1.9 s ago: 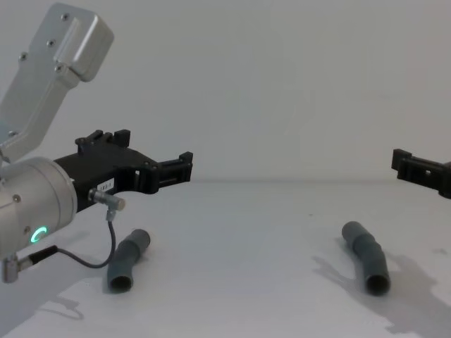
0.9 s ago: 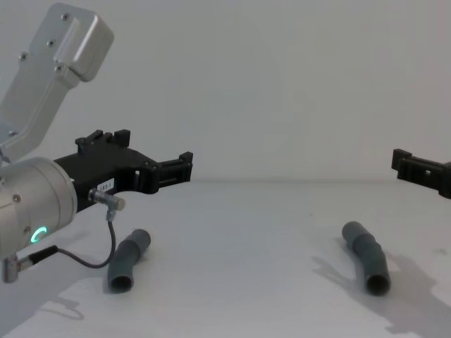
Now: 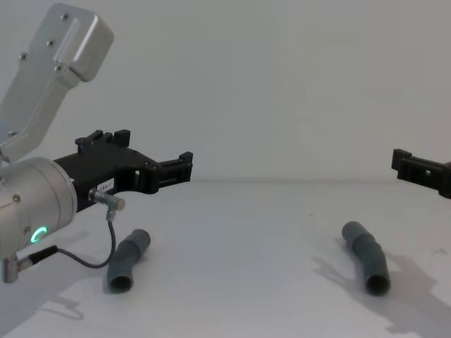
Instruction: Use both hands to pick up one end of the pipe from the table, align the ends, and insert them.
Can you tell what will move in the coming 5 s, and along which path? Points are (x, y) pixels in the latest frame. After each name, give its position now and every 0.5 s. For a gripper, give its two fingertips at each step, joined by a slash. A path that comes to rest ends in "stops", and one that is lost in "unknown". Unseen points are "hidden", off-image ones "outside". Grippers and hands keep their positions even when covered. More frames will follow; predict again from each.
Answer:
robot's left gripper: (131, 134)/(190, 157) (131, 134)/(190, 157) (131, 147)/(192, 166) (113, 187)/(181, 197) (76, 204)/(149, 215) (63, 217)/(135, 222) (59, 237)/(130, 241) (63, 224)/(132, 240) (76, 218)/(142, 234) (69, 223)/(136, 235) (69, 228)/(135, 240)

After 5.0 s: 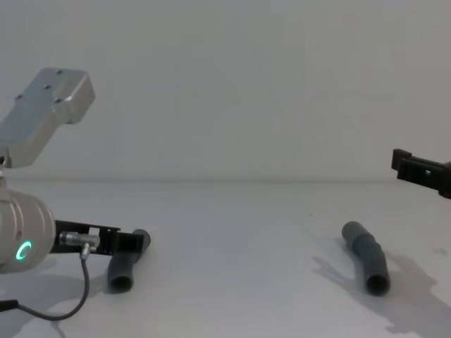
gray hose with white connector: (130, 258) (130, 258) (133, 258) (135, 259) (135, 260) (134, 260) (133, 260) (135, 260) (135, 261) (132, 257) (120, 234)
robot's left gripper: (69, 228)/(135, 240) (79, 243)/(143, 252) (95, 250)/(155, 261) (110, 253)/(153, 262) (114, 256)/(151, 263) (117, 257)/(148, 264) (119, 258)/(146, 264) (121, 259)/(142, 264) (121, 260)/(141, 264) (122, 258)/(141, 262) (116, 225)/(135, 232)

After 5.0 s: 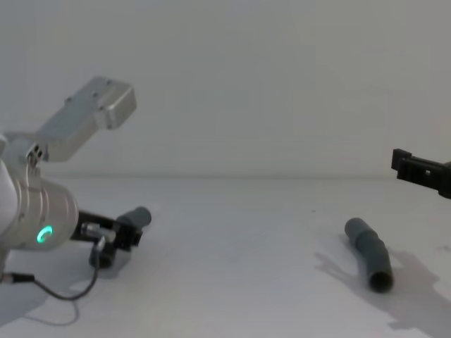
gray hose with white connector: (120, 234) (122, 206) (124, 194) (125, 191) stops
robot's left gripper: (116, 225)/(135, 232) (119, 195)/(138, 203) (121, 185)/(140, 193) (122, 182)/(140, 190) stops
robot's right gripper: (392, 155)/outside (392, 155)/outside (392, 155)/outside (386, 166)/(450, 154) (370, 205)/(432, 189) (355, 214)/(417, 197) (346, 223)/(407, 204) (343, 228)/(402, 206) (340, 232)/(399, 210) (339, 239)/(399, 219) (343, 250)/(403, 232)

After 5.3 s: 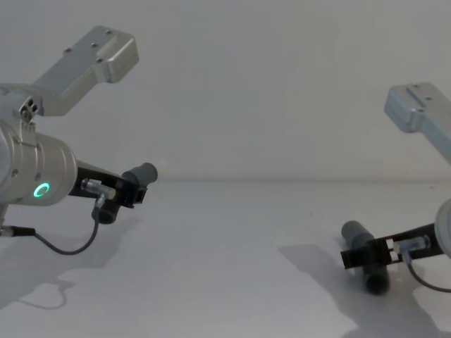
gray hose with white connector: (125, 190) (125, 190) (125, 190) (125, 190) (125, 190) (130, 185) (136, 178) (153, 154) (154, 135) (148, 124) (163, 137)
gray corrugated hose: (368, 256) (373, 256) (377, 256) (378, 256) (373, 243) (362, 219) (351, 194) (352, 206) (359, 213) (364, 213) (367, 206)
robot's left gripper: (122, 181)/(140, 189) (122, 181)/(140, 189) (122, 181)/(140, 189) (122, 181)/(140, 189) (122, 181)/(140, 189) (122, 181)/(140, 189) (134, 170)/(151, 179) (154, 146)/(169, 157) (155, 128)/(168, 140) (152, 117)/(163, 129) (164, 120)/(174, 133)
robot's right gripper: (346, 257)/(407, 241) (353, 262)/(404, 252) (369, 262)/(391, 258) (373, 262)/(389, 259) (366, 252)/(382, 249) (354, 211)/(369, 208) (345, 201)/(358, 197) (347, 214)/(359, 209) (354, 222)/(366, 216) (363, 223)/(373, 217) (371, 212)/(379, 204)

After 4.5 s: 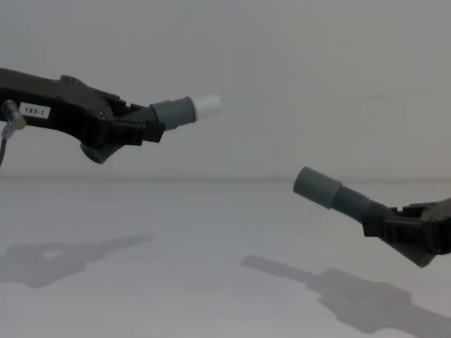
gray hose with white connector: (148, 124) (163, 137) (178, 150) (186, 154) (186, 152) (186, 150) (185, 149) (184, 147) (183, 144) stops
gray corrugated hose: (364, 213) (367, 206) (370, 200) (363, 203) (358, 200) (353, 197) (352, 189) (354, 178) (352, 174) (349, 175) (346, 176)
robot's left gripper: (152, 117)/(163, 129) (164, 120)/(174, 133) (183, 144)/(189, 157) (193, 149)/(197, 162) (192, 145)/(195, 158) (193, 145)/(196, 158) (191, 145)/(194, 158) (190, 143)/(194, 155) (190, 140)/(193, 153) stops
robot's right gripper: (363, 223)/(373, 217) (371, 212)/(379, 204) (372, 209)/(379, 201) (362, 217)/(369, 208) (354, 217)/(361, 208) (352, 211)/(359, 203) (352, 202)/(359, 195) (355, 190)/(361, 182) (353, 187)/(359, 179) (349, 188)/(356, 180) (346, 189)/(353, 181)

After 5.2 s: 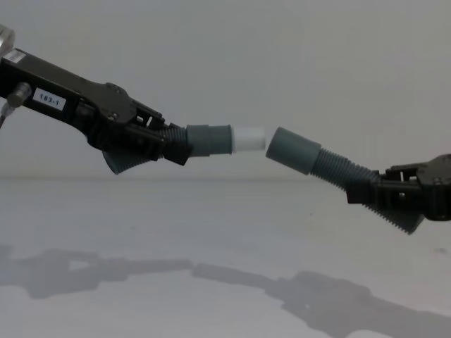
gray corrugated hose: (345, 177) (345, 177) (344, 174) (344, 170) (347, 169) (354, 165) (355, 174) (355, 185) (359, 185) (358, 178) (358, 171)
robot's left gripper: (189, 141)/(191, 153) (190, 143)/(192, 155) (194, 144)/(196, 156) (196, 145)/(198, 157) (193, 145)/(194, 157) (189, 146)/(189, 158) (186, 143)/(184, 155) (182, 141)/(178, 152) (180, 143)/(176, 155) (183, 145)/(180, 156) (189, 144)/(186, 155)
robot's right gripper: (346, 189)/(353, 182) (345, 189)/(352, 182) (344, 186)/(350, 178) (344, 182)/(350, 174) (348, 180)/(354, 172) (356, 180)/(361, 171) (358, 188)/(362, 178) (358, 201)/(362, 190) (363, 200)/(367, 189) (368, 185)/(372, 174) (362, 182)/(367, 170)

